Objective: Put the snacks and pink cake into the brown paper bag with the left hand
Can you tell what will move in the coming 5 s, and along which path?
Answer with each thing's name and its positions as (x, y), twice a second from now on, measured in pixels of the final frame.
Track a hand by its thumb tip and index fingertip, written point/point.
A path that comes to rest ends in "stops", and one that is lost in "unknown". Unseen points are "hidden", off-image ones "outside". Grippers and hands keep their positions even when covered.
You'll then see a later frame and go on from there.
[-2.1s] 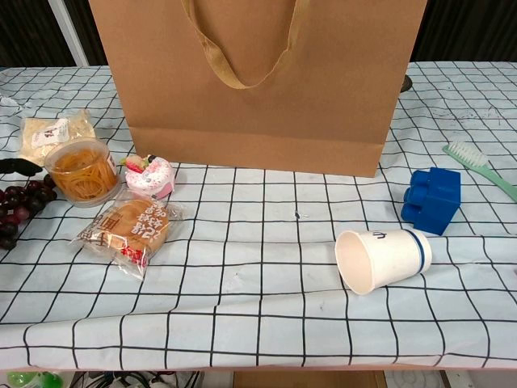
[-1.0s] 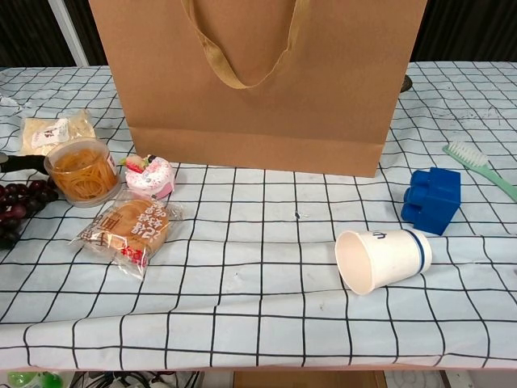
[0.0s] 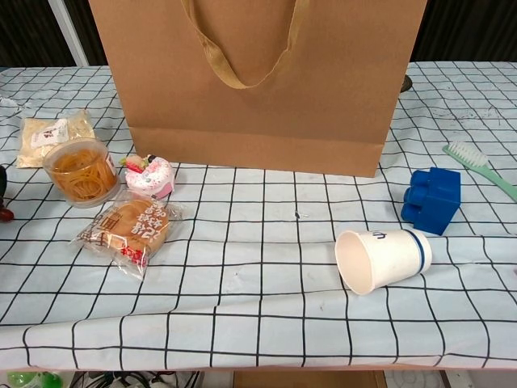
left robot hand: (0, 215)/(3, 188) (0, 213)/(2, 186) outside outside outside outside outside outside outside outside (35, 183)/(86, 113)

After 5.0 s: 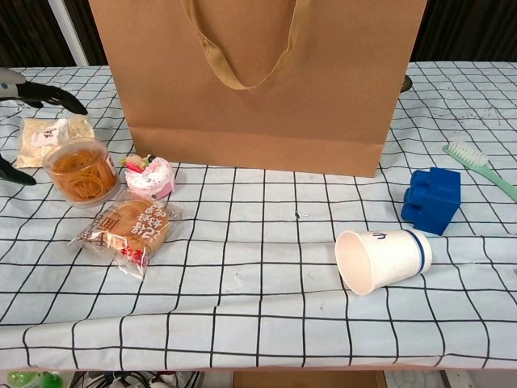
clear jar of orange strips: (82, 173) (82, 173) (80, 171) (78, 160) hidden hidden hidden hidden hidden hidden hidden
left robot hand: (35, 183)/(86, 113) (70, 196)/(112, 135) (79, 192)/(109, 149) (81, 180)/(107, 141) outside outside outside outside outside (75, 251)/(148, 169) (95, 260)/(164, 185)

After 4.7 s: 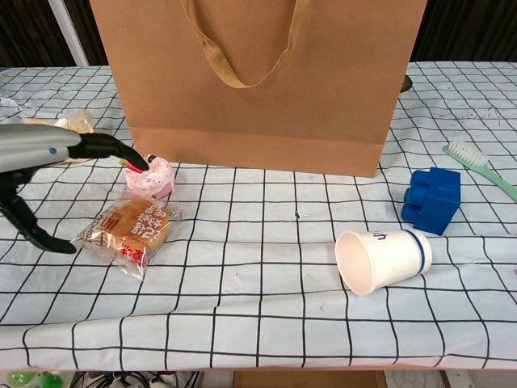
bun in clear wrapper: (130, 230) (130, 230) (134, 227) (119, 194) (37, 44) hidden hidden hidden hidden hidden hidden
small pink cake: (149, 177) (151, 176) (155, 175) (165, 177) stops
left robot hand: (75, 251)/(148, 169) (109, 266)/(174, 196) (119, 258)/(177, 199) (108, 217)/(159, 169) outside outside outside outside outside outside outside

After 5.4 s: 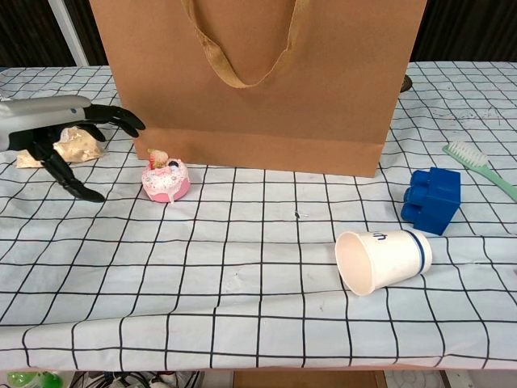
small pink cake: (166, 178) (166, 178) (165, 178) (163, 183) (161, 175) (152, 136) (118, 16) hidden hidden hidden hidden
left robot hand: (104, 200)/(145, 128) (139, 205)/(177, 138) (152, 210)/(188, 150) (153, 207)/(185, 157) (152, 198)/(182, 154) (143, 163)/(173, 119) (107, 53)/(143, 0) outside outside outside outside

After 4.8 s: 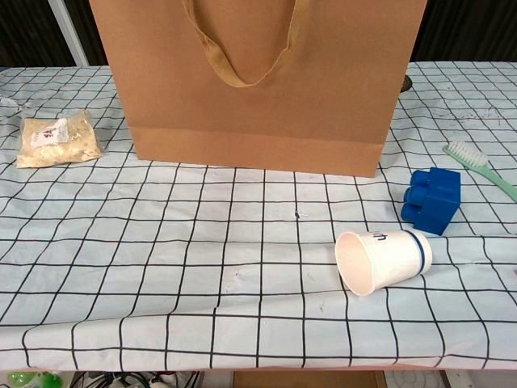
clear packet of oat flakes: (58, 141) (58, 141) (58, 141) (58, 141) (58, 141) (53, 141) (40, 124) (18, 44) hidden hidden hidden
left robot hand: outside outside (44, 141)/(59, 78) (64, 167)/(79, 111) (72, 158)/(84, 110) (68, 152)/(74, 114) (53, 127)/(58, 94) (19, 46)/(23, 5) outside outside outside

